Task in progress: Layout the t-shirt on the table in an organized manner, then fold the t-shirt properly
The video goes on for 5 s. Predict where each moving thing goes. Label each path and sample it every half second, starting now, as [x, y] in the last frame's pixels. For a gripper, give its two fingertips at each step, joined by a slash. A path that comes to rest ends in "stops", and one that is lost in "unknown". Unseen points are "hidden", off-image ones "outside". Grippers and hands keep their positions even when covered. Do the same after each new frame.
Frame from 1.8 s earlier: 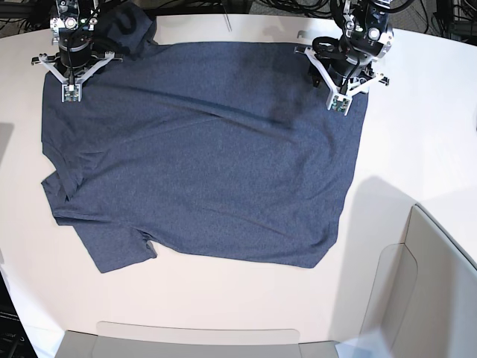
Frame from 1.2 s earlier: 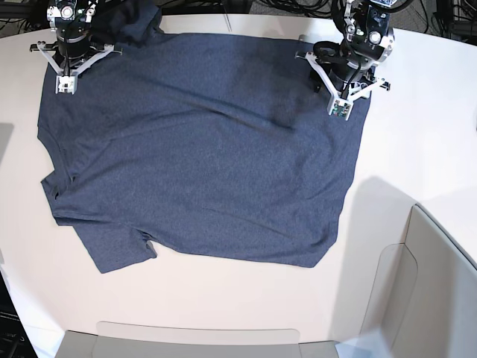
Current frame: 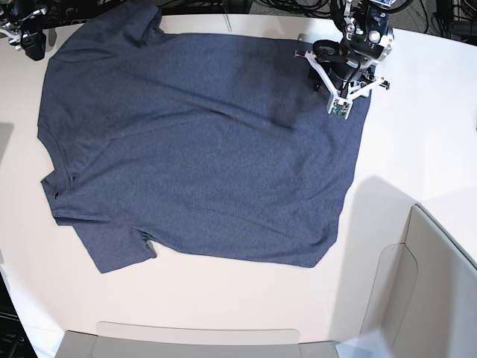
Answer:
robot's left gripper: [337, 91]/[319, 85] [337, 91]/[318, 84] [350, 99]/[331, 94] [403, 85]/[392, 95] [375, 68]/[370, 79] [345, 69]/[338, 78] [355, 62]/[346, 69] [343, 65]/[335, 68] [333, 55]/[325, 58] [332, 46]/[325, 49] [329, 39]/[328, 39]
robot's right gripper: [46, 54]/[48, 47] [62, 56]/[61, 50] [78, 55]/[78, 55] [79, 56]/[79, 56] [79, 56]/[79, 56] [79, 56]/[79, 56] [79, 56]/[79, 56] [78, 55]/[78, 54] [77, 52]/[76, 52] [76, 50]/[76, 50] [69, 36]/[69, 35]

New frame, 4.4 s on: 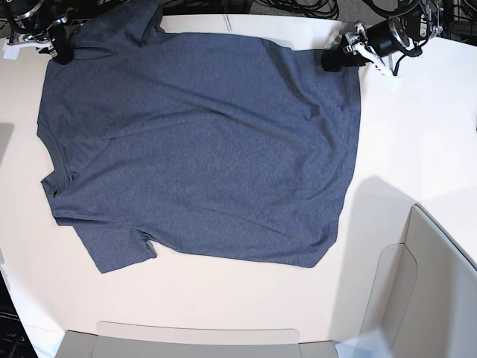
navy blue t-shirt: [195, 139] [194, 135] [192, 131] [191, 129] [189, 131] [184, 143] [183, 157] [184, 160] [187, 161] [187, 164] [187, 167]
robot's left gripper: [333, 47]/[325, 49] [330, 42]/[330, 43] [334, 38]/[333, 38] [346, 36]/[346, 36] [340, 38]/[339, 38] [342, 97]/[342, 97] [349, 110]/[348, 111] [350, 122]/[350, 122] [355, 116]/[354, 116] [356, 128]/[355, 129] [356, 139]/[356, 140]
robot's right gripper: [76, 50]/[76, 50] [70, 40]/[70, 40] [65, 26]/[65, 25] [59, 27]/[58, 26] [58, 34]/[58, 33] [49, 79]/[48, 78] [40, 93]/[40, 93] [51, 109]/[50, 108] [59, 117]/[59, 117] [58, 124]/[58, 124] [59, 134]/[58, 134]

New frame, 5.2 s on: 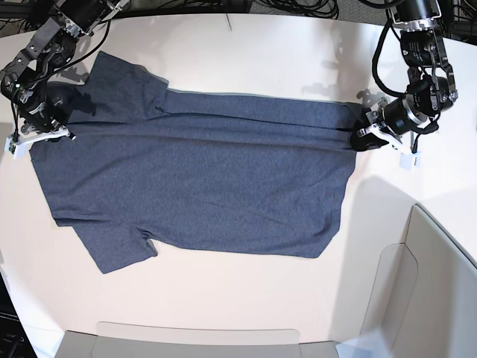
robot's left gripper: [357, 145]/[357, 145] [363, 139]/[352, 143] [382, 143]/[369, 149] [382, 135]/[369, 141] [382, 132]/[368, 138] [382, 132]/[368, 137] [382, 132]/[368, 138] [382, 132]/[368, 138] [382, 132]/[368, 137] [382, 131]/[368, 137] [380, 124]/[367, 129]
robot's right gripper: [65, 130]/[64, 130] [68, 130]/[59, 123] [52, 148]/[35, 136] [72, 93]/[64, 80] [91, 76]/[88, 63] [109, 79]/[105, 67] [121, 72]/[121, 72] [102, 127]/[102, 127] [142, 164]/[142, 163] [152, 170]/[144, 164] [139, 189]/[126, 173]

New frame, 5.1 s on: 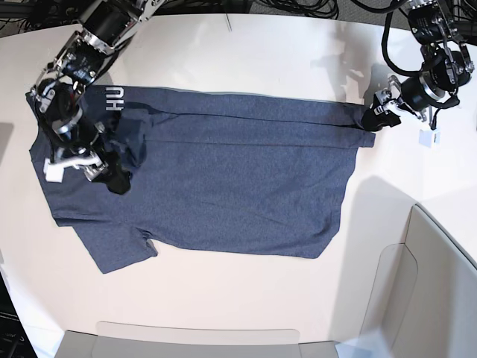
navy blue t-shirt: [189, 172] [189, 172] [189, 172] [189, 172] [189, 172] [189, 172] [189, 173] [189, 174] [189, 174] [192, 169] [195, 158]
robot's left gripper: [380, 123]/[367, 128] [380, 120]/[366, 126] [380, 120]/[366, 125] [379, 116]/[366, 122] [371, 132]/[358, 132] [334, 109]/[334, 109] [335, 120]/[334, 120] [346, 128]/[345, 128] [347, 130]/[347, 130] [344, 108]/[344, 108] [345, 82]/[344, 82]
robot's right gripper: [130, 183]/[119, 166] [114, 149]/[106, 133] [162, 166]/[149, 151] [194, 182]/[179, 169] [120, 161]/[120, 161] [60, 119]/[60, 119] [46, 105]/[46, 105] [37, 104]/[37, 104] [54, 101]/[54, 101] [56, 102]/[56, 102] [58, 87]/[58, 87]

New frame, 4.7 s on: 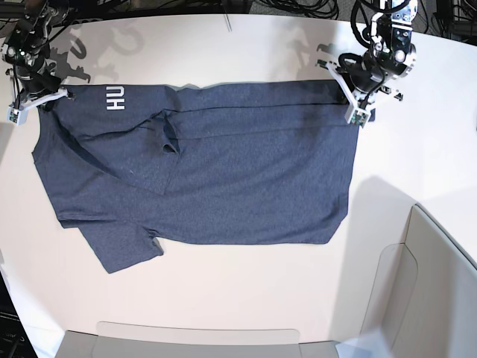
navy blue t-shirt: [194, 166] [196, 154] [199, 142] [198, 131] [197, 121] stops
robot's left gripper: [343, 95]/[342, 95] [345, 78]/[344, 78] [362, 69]/[361, 69] [369, 61]/[369, 60] [370, 51]/[369, 51] [370, 55]/[370, 54] [373, 67]/[366, 65] [416, 147]/[402, 147] [381, 169]/[370, 177] [358, 166]/[348, 174] [338, 168]/[327, 175]
robot's right gripper: [56, 96]/[56, 96] [59, 78]/[59, 78] [53, 72]/[53, 72] [50, 57]/[50, 57] [51, 44]/[51, 44] [52, 40]/[52, 40] [23, 67]/[23, 67] [39, 127]/[39, 127] [63, 165]/[50, 158] [60, 167]/[47, 160] [57, 162]/[44, 155]

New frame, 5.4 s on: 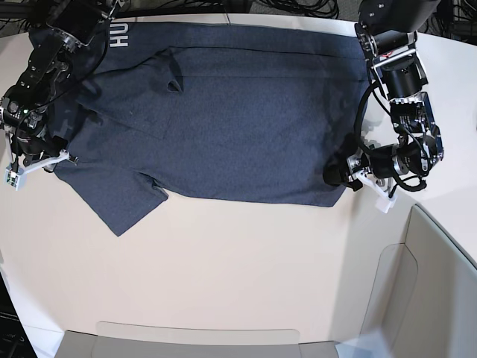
robot's left gripper: [336, 176]/[325, 182] [324, 183]/[314, 190] [327, 191]/[318, 195] [330, 195]/[323, 199] [332, 200]/[325, 204] [330, 205]/[324, 209] [330, 212]/[329, 212] [331, 210]/[331, 211] [332, 210]/[331, 211] [331, 210]/[331, 211] [333, 215]/[333, 215]
robot's right gripper: [58, 159]/[45, 153] [63, 150]/[50, 143] [64, 149]/[51, 142] [64, 149]/[51, 142] [64, 149]/[51, 142] [64, 149]/[51, 142] [59, 167]/[46, 161] [66, 193]/[47, 187] [90, 190]/[72, 185] [104, 189]/[94, 188] [95, 180]/[94, 180]

